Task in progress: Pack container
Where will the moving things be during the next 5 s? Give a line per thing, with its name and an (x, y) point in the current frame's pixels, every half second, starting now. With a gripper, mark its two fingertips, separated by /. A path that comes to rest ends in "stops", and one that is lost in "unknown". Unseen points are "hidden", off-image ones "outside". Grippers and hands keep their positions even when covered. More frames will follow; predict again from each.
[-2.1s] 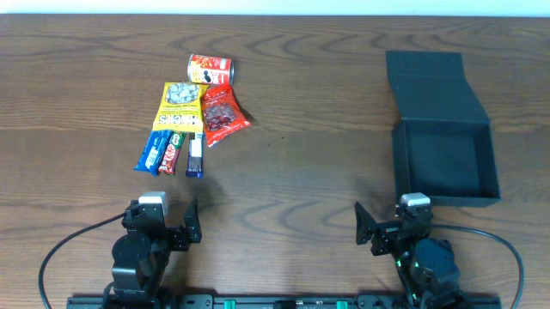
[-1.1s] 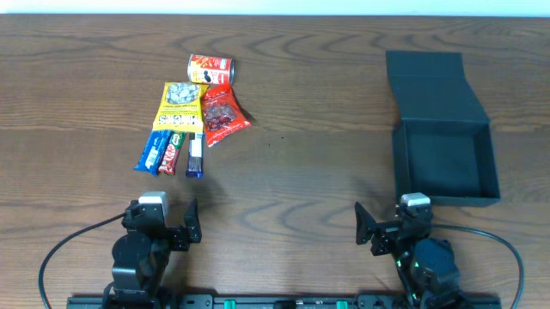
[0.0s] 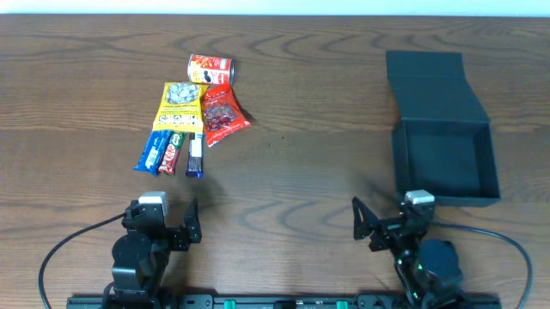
dark box with open lid: (441, 129) (441, 129) (441, 129) (441, 129) (440, 129) (438, 129) (432, 126) (408, 115) (366, 98) (329, 92) (304, 90)
robot's right gripper: (356, 201)/(394, 195) (361, 180)/(406, 168) (367, 150)/(412, 143) (383, 154)/(424, 153) (378, 153)/(409, 151) (391, 147)/(401, 145) (395, 149)/(395, 149) (381, 139)/(381, 139) (330, 109)/(330, 109) (283, 109)/(283, 109) (263, 109)/(277, 110)

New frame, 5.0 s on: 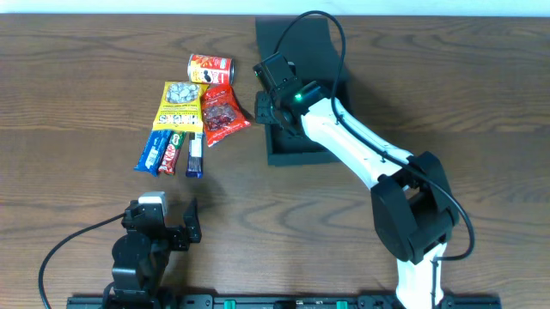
dark box with open lid: (304, 90) (304, 93) (304, 93) (303, 93) (299, 95) (297, 94) (295, 93) stops
robot's left gripper: (153, 199)/(195, 201) (153, 199)/(195, 201) (153, 199)/(194, 201) (153, 199)/(195, 201) (153, 199)/(195, 201) (153, 199)/(195, 201) (153, 199)/(195, 201) (153, 199)/(195, 201) (145, 200)/(188, 198) (150, 186)/(183, 177) (146, 159)/(187, 155)
robot's right gripper: (263, 109)/(277, 110) (275, 82)/(319, 83) (350, 93)/(386, 93) (339, 118)/(364, 114) (342, 120)/(342, 120) (332, 124)/(334, 124) (315, 108)/(355, 106) (337, 44)/(383, 38) (350, 49)/(393, 41) (350, 50)/(392, 41) (346, 48)/(388, 38)

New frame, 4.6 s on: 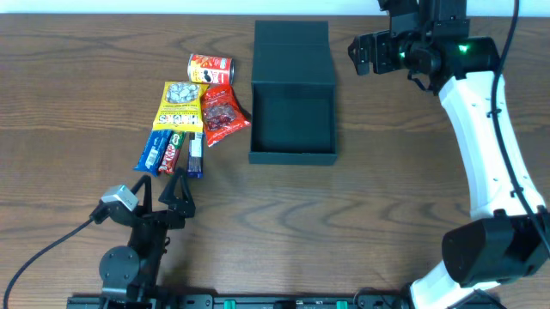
small red Pringles can: (211, 70) (211, 70) (211, 70) (211, 70) (211, 70) (211, 70) (211, 69) (214, 59) stops
robot's left gripper: (146, 176)/(180, 171) (145, 138)/(190, 137) (162, 66)/(205, 73) (180, 78)/(218, 88) (169, 94)/(207, 104) (169, 103)/(204, 111) (177, 106)/(190, 109) (182, 109)/(183, 110) (171, 86)/(172, 86) (153, 71)/(184, 72) (163, 98)/(197, 107)

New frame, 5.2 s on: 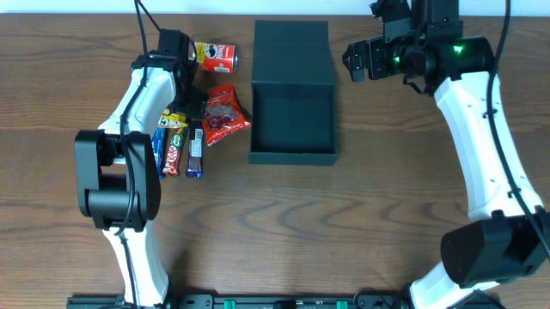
yellow candy bag: (174, 106) (176, 104) (174, 91) (198, 74) (249, 101) (278, 122) (278, 125) (278, 127) (278, 129) (278, 126) (278, 124)
robot's left gripper: (162, 99)/(196, 110) (173, 105)/(177, 106) (166, 92)/(170, 93) (224, 64)/(229, 65) (275, 112)/(280, 112) (259, 112)/(298, 108) (276, 113)/(281, 113) (279, 134)/(283, 135) (277, 141)/(281, 141) (258, 86)/(297, 92) (180, 42)/(221, 43)
robot's right gripper: (344, 58)/(386, 48) (344, 58)/(386, 48) (351, 54)/(394, 47) (395, 44)/(440, 50) (404, 45)/(448, 53) (404, 46)/(448, 54) (404, 47)/(448, 55) stops

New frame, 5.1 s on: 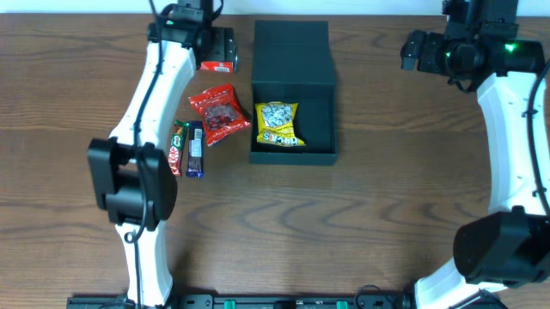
small red Pringles can: (215, 58) hidden (215, 58) (215, 58) (215, 58) (213, 64) (212, 75) (212, 75) (213, 79) stops
robot's left gripper: (186, 43)/(226, 46) (200, 53)/(236, 59) (212, 23)/(247, 8) (206, 26)/(239, 13) (210, 33)/(243, 24) (209, 42)/(243, 37) (208, 54)/(242, 51) (206, 53)/(241, 52) (214, 39)/(247, 54) (210, 55)/(236, 80) (204, 57)/(227, 84)
robot's right gripper: (403, 51)/(447, 59) (403, 52)/(446, 62) (403, 52)/(446, 62) (402, 55)/(446, 65) (400, 56)/(443, 66) stops

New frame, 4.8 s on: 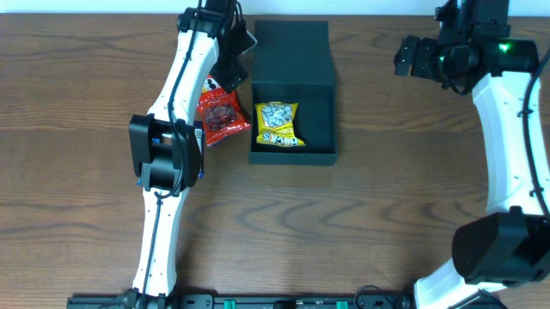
small red Pringles can: (213, 81) (212, 80) (212, 80) (212, 79) (212, 78) (210, 76) (209, 70) (233, 55) (305, 100) (314, 118) (316, 132)
robot's left gripper: (210, 57)/(233, 84) (200, 57)/(224, 84) (203, 60)/(226, 86) (201, 66)/(225, 92) (200, 67)/(220, 87) (195, 67)/(216, 79) (194, 62)/(217, 70) (217, 47)/(242, 56) (291, 95)/(317, 97) (302, 116)/(327, 115) (300, 120)/(339, 118)
robot's right gripper: (396, 58)/(439, 67) (396, 57)/(440, 66) (396, 57)/(440, 66) (396, 57)/(440, 66) (396, 57)/(440, 66) (396, 56)/(440, 66) (406, 56)/(450, 67) (442, 57)/(484, 74) (451, 62)/(494, 79) stops

